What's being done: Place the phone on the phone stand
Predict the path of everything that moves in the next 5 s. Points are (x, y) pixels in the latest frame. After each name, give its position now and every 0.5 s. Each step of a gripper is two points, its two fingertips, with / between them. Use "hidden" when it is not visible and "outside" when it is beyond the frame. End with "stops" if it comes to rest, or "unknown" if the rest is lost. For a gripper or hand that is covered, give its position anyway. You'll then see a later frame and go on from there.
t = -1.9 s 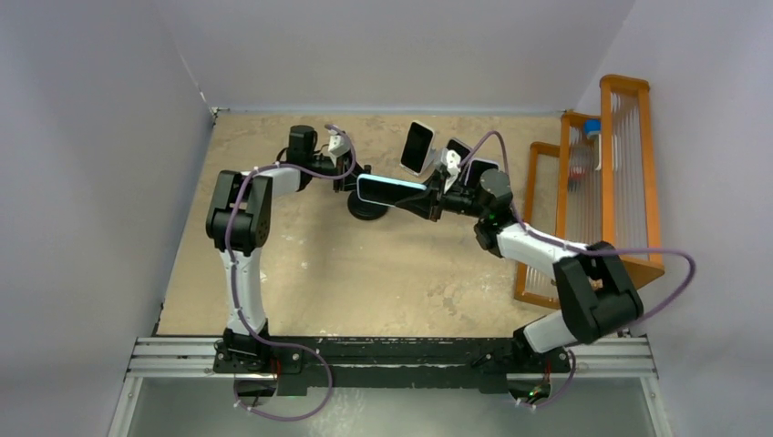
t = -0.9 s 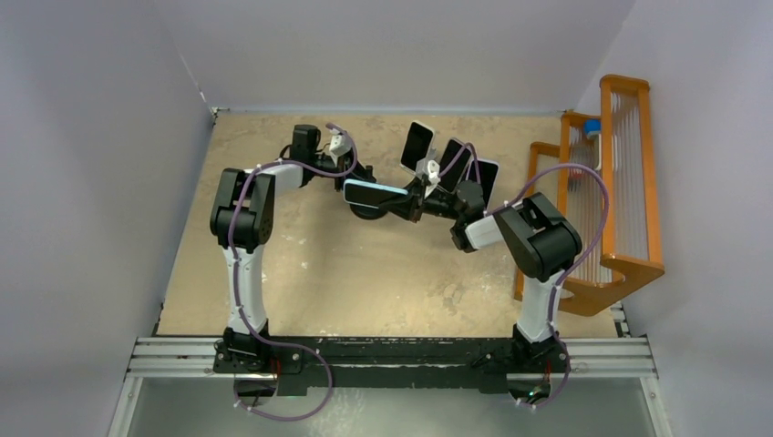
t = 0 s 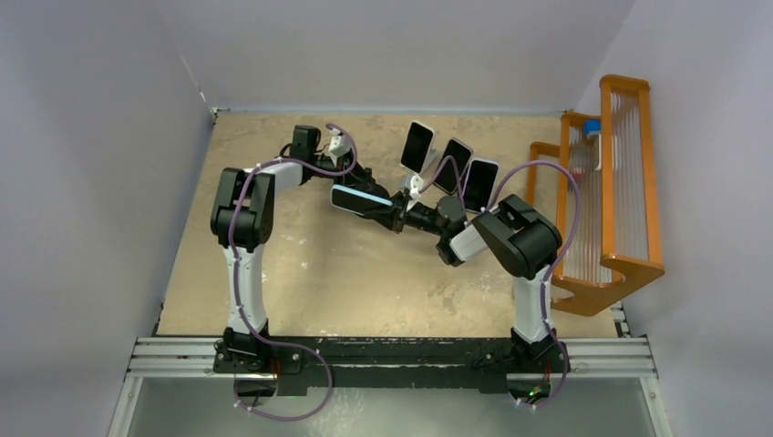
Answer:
phone in light blue case: (361, 202) (353, 198) (346, 194) (349, 201) (356, 211) (362, 202) (365, 190) (359, 189) (354, 189) stops

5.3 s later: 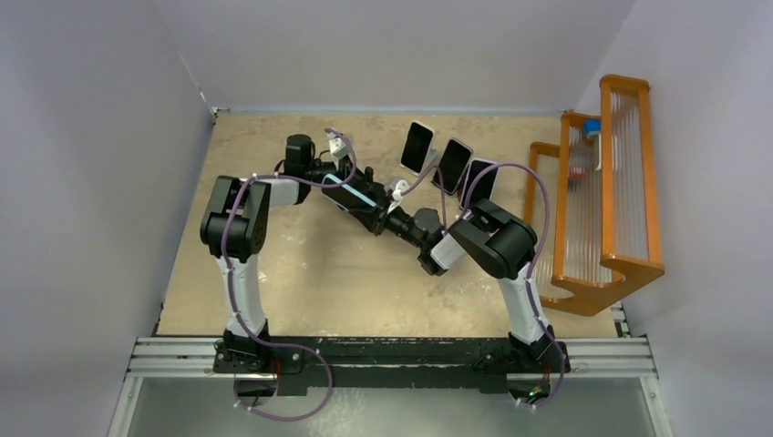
phone in light blue case: (349, 194) (348, 197) (345, 197) (344, 196) (350, 208) (362, 236) (364, 241) (365, 245) (367, 248) (368, 249) (385, 247)
robot's left gripper: (373, 184)/(374, 188) (369, 186)/(370, 189) (362, 184)/(364, 188) (358, 182)/(360, 185) (356, 182)/(359, 185) (372, 200)/(373, 201) (372, 203)/(373, 205) (369, 213)/(370, 214) (373, 214)/(374, 215) (371, 216)/(372, 217) (359, 199)/(371, 215)
robot's right gripper: (352, 210)/(354, 208) (352, 212)/(354, 210) (353, 212)/(354, 210) (354, 211)/(356, 208) (356, 209)/(359, 205) (370, 208)/(386, 204) (384, 220)/(402, 216) (379, 252)/(391, 243) (368, 251)/(377, 240) (370, 259)/(371, 259) (387, 254)/(387, 252)

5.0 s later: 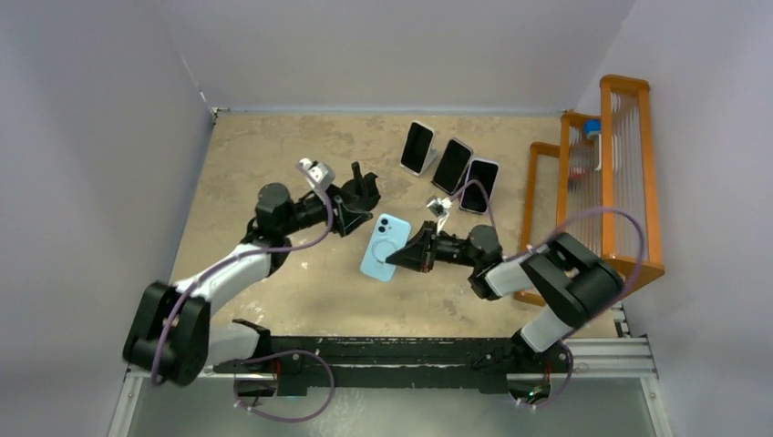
phone in light blue case: (385, 247) (385, 228) (382, 212) (375, 213) (368, 216) (368, 210) (355, 181) (361, 191) (367, 196) (370, 199) (380, 197)
robot's left gripper: (359, 198)/(371, 214) (362, 233)/(367, 250) (355, 237)/(355, 260) (359, 224)/(363, 243) (371, 217)/(373, 233) (379, 223)/(379, 226) (347, 184)/(351, 187) (348, 193)/(351, 195) (356, 183)/(358, 185) (362, 188)/(364, 190) (345, 177)/(375, 198)
robot's right gripper: (386, 257)/(386, 255) (382, 243)/(382, 241) (386, 217)/(387, 214) (379, 218)/(379, 215) (368, 225)/(368, 223) (366, 218)/(375, 189) (399, 157)/(422, 160) (389, 170)/(412, 186) (365, 205)/(388, 218) (371, 201)/(377, 204) (389, 191)/(391, 192)

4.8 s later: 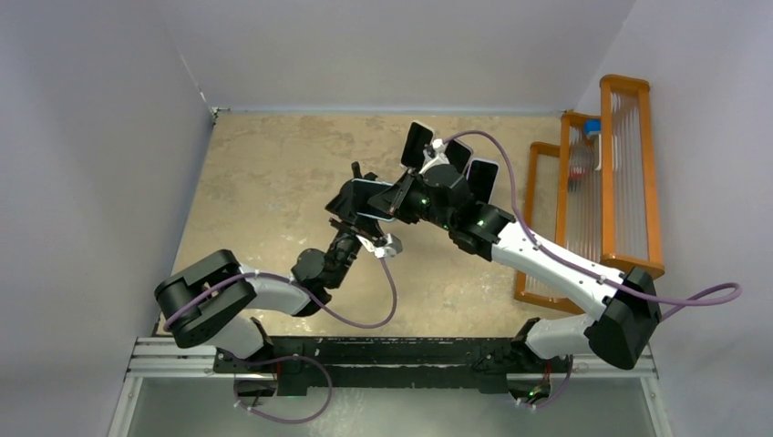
phone in light blue case: (372, 199) (395, 192) (414, 202) (402, 197) (394, 188) (394, 188) (394, 187) (396, 185) (392, 186) (378, 192) (368, 197)
robot's left gripper: (353, 181)/(370, 195) (332, 143)/(365, 172) (320, 167)/(337, 183) (336, 178)/(346, 197) (343, 168)/(354, 186) (350, 156)/(359, 176) (364, 153)/(367, 177) (373, 171)/(373, 176) (371, 173)/(370, 176) (363, 188)/(362, 192) (364, 189)/(363, 193)
robot's right gripper: (373, 200)/(375, 201) (418, 160)/(421, 159) (416, 207)/(417, 204) (401, 204)/(401, 201) (395, 184)/(395, 182) (395, 192)/(394, 190) (397, 191)/(397, 190) (398, 189)/(397, 189) (404, 174)/(405, 172) (384, 187)/(384, 185) (370, 196)/(370, 193)

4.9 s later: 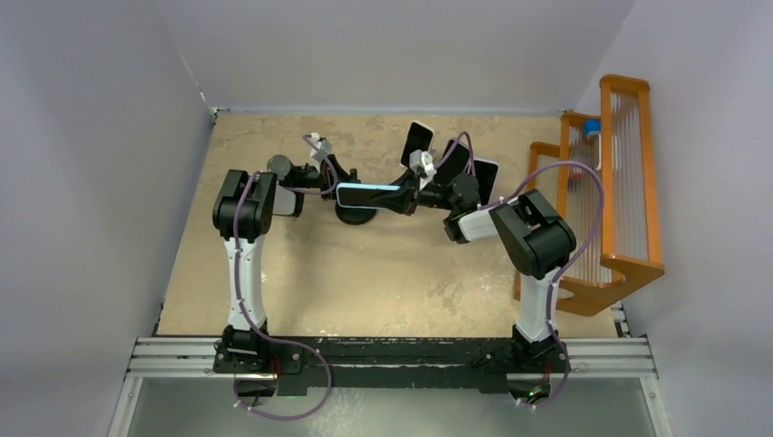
phone in light blue case: (368, 196) (365, 203) (361, 211) (357, 217) (354, 222) (351, 219) (346, 210) (343, 206) (341, 208) (337, 208) (330, 207)
robot's right gripper: (370, 198)/(370, 195) (366, 195)/(366, 192) (364, 216)/(364, 213) (359, 225)/(360, 222) (358, 232)/(359, 230) (359, 227)/(360, 224) (352, 199)/(352, 196) (349, 212)/(350, 209) (346, 214)/(347, 211) (345, 214)/(346, 211) (338, 212)/(339, 210)

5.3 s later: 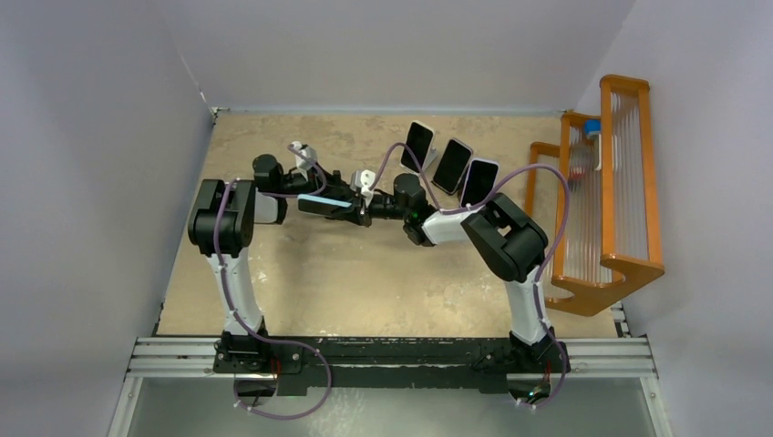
phone in light blue case: (325, 206) (318, 206) (313, 206) (313, 206) (316, 208) (319, 212) (323, 207) (328, 212) (336, 228) (341, 232) (343, 231)
black phone stand with round base: (337, 198) (332, 197) (326, 196) (324, 196) (324, 198) (325, 201) (329, 199) (337, 195) (355, 185) stops
robot's left gripper: (348, 185)/(349, 189) (339, 182)/(340, 186) (337, 182)/(339, 187) (332, 179)/(334, 183) (330, 180)/(333, 184) (336, 186)/(338, 190) (338, 184)/(340, 188) (339, 185)/(341, 190) (341, 195)/(341, 197) (345, 200)/(345, 202) (351, 199)/(351, 201)
robot's right gripper: (334, 216)/(334, 213) (326, 219)/(327, 216) (324, 220)/(325, 217) (328, 218)/(328, 216) (328, 221)/(329, 219) (332, 225)/(332, 223) (337, 220)/(337, 218) (338, 224)/(338, 222) (346, 235)/(346, 234) (351, 242)/(352, 240) (357, 230)/(368, 222)

